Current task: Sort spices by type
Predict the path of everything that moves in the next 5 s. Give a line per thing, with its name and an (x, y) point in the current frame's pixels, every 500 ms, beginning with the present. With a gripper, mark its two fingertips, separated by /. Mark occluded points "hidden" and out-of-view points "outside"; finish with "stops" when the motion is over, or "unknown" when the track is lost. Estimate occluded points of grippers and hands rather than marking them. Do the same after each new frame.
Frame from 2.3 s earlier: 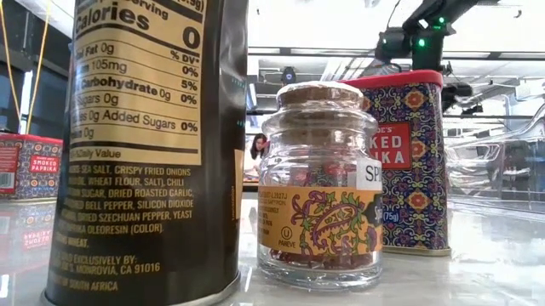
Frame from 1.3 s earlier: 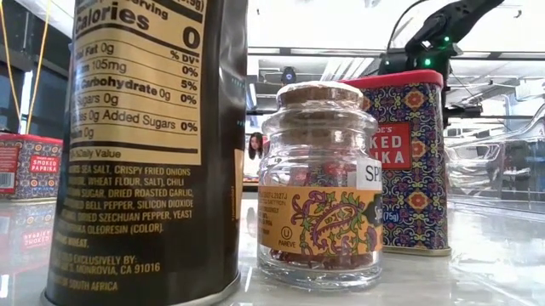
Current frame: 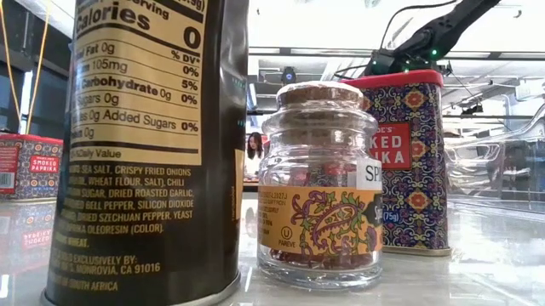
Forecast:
robot's left gripper: (181, 51)/(187, 34) (181, 51)/(188, 33) (181, 51)/(187, 34) (170, 75)/(184, 70) (135, 141)/(152, 143) (139, 134)/(156, 135) (136, 136)/(158, 136) (129, 136)/(151, 140) (124, 138)/(146, 143) (118, 149)/(140, 157) (127, 151)/(146, 156)
robot's right gripper: (383, 152)/(383, 152) (390, 154)/(390, 154) (391, 140)/(391, 140) (352, 85)/(352, 85) (331, 72)/(331, 72) stops

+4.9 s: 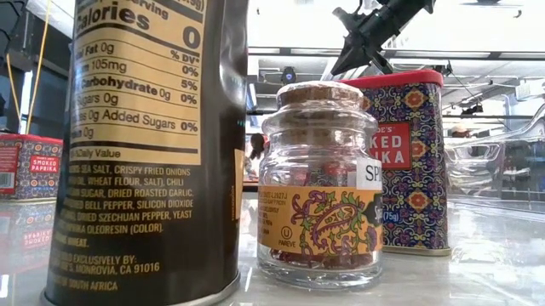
black seasoning canister with yellow lid: hidden hidden hidden hidden (255, 113) (266, 127) hidden hidden hidden hidden hidden
robot's left gripper: (127, 151)/(147, 156) (131, 143)/(146, 146) (166, 104)/(179, 99) (253, 66)/(262, 53) (248, 96)/(254, 90) (255, 111)/(256, 109) (280, 134)/(277, 135) (282, 143)/(279, 144) (279, 142)/(274, 142) (244, 83)/(243, 74) (179, 28)/(187, 9)
robot's right gripper: (332, 74)/(332, 74) (329, 71)/(329, 71) (313, 49)/(313, 49) (320, 6)/(320, 6) (333, 10)/(333, 10) (329, 19)/(329, 19) (331, 17)/(331, 18) (331, 17)/(331, 18) (333, 13)/(333, 13) (339, 3)/(340, 4) (282, 20)/(293, 49)

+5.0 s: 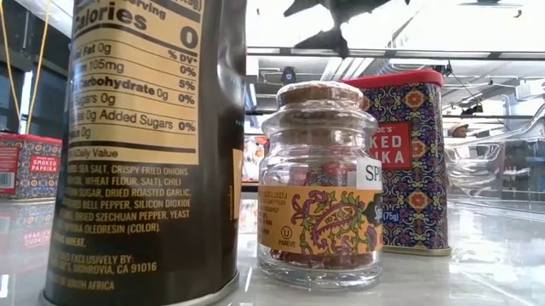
robot's left gripper: (179, 28)/(187, 9) (160, 20)/outside (162, 37)/(172, 17) (166, 42)/(177, 25) (165, 42)/(176, 27) stops
robot's right gripper: (282, 20)/(293, 49) (269, 98)/(276, 111) (276, 138)/(279, 144) (273, 152)/(276, 155) (291, 108)/(292, 113) (381, 89)/(390, 92) (399, 129)/(417, 128) (399, 150)/(419, 147) (401, 150)/(422, 147) (399, 151)/(419, 149) (399, 152)/(426, 149)

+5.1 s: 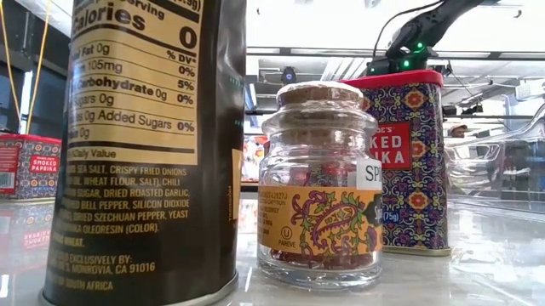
black seasoning canister with yellow lid: (146, 132) (146, 132) (146, 132) (146, 132) (146, 132) (146, 132) (147, 133) (166, 138) (199, 144) (281, 150) hidden
robot's left gripper: (162, 44)/(176, 31) (152, 45)/(162, 27) (172, 13)/outside (167, 30)/outside (177, 28)/outside (182, 21)/outside (188, 33)/(190, 3) (187, 30)/outside (178, 16)/outside (173, 14)/outside (170, 12)/outside
robot's right gripper: (398, 151)/(425, 149) (388, 113)/(414, 117) (319, 39)/(334, 65) outside outside outside outside outside (218, 108)/(218, 108) (345, 117)/(345, 117) (363, 115)/(363, 115)

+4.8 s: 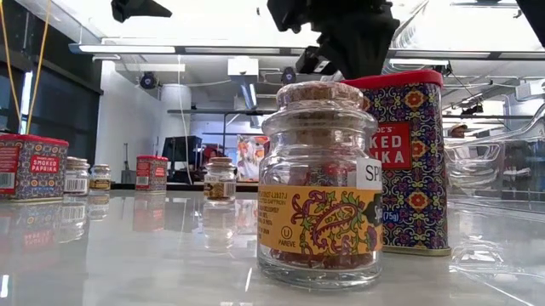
robot's left gripper: (172, 14)/outside (160, 8)/outside (155, 7)/outside (153, 22)/outside (191, 45)/(204, 14) (201, 75)/(213, 47) (203, 83)/(217, 57) (203, 84)/(217, 58) (203, 84)/(217, 58) (219, 66)/(233, 42) (263, 59)/(268, 33)
robot's right gripper: (369, 110)/(369, 110) (343, 131)/(343, 131) (346, 109)/(346, 109) (365, 98)/(365, 98) (339, 127)/(341, 128) (336, 147)/(362, 162) (331, 176)/(366, 190) (326, 195)/(357, 206) (338, 126)/(359, 138) (372, 83)/(392, 91) (309, 51)/(324, 58)

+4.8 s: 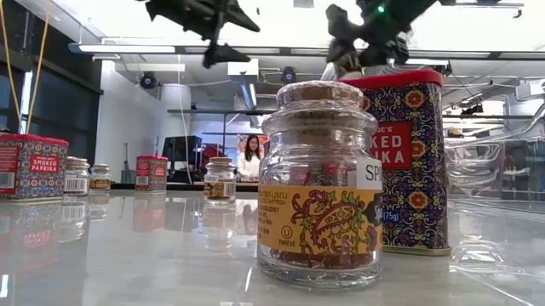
black seasoning canister with yellow lid: (356, 82) (332, 64) (308, 46) (290, 34) (293, 40) (287, 48) (250, 83) (221, 119) (206, 148) (198, 165) (198, 165)
robot's left gripper: (251, 59)/(260, 31) (279, 26)/(272, 3) (281, 32)/(274, 23) (278, 37)/(270, 26) (286, 30)/(279, 20) (285, 32)/(281, 26) (255, 60)/(254, 58) (214, 151)/(211, 147) (231, 133)/(231, 127) (210, 66)/(214, 55) (184, 33)/(190, 19)
robot's right gripper: (327, 61)/(344, 68) (291, 41)/(303, 51) (268, 37)/(276, 46) (272, 37)/(278, 42) (274, 42)/(280, 47) (275, 40)/(285, 45) (303, 45)/(314, 45) (305, 53)/(319, 55) (305, 53)/(319, 56) (251, 57)/(266, 71) (188, 103)/(207, 115)

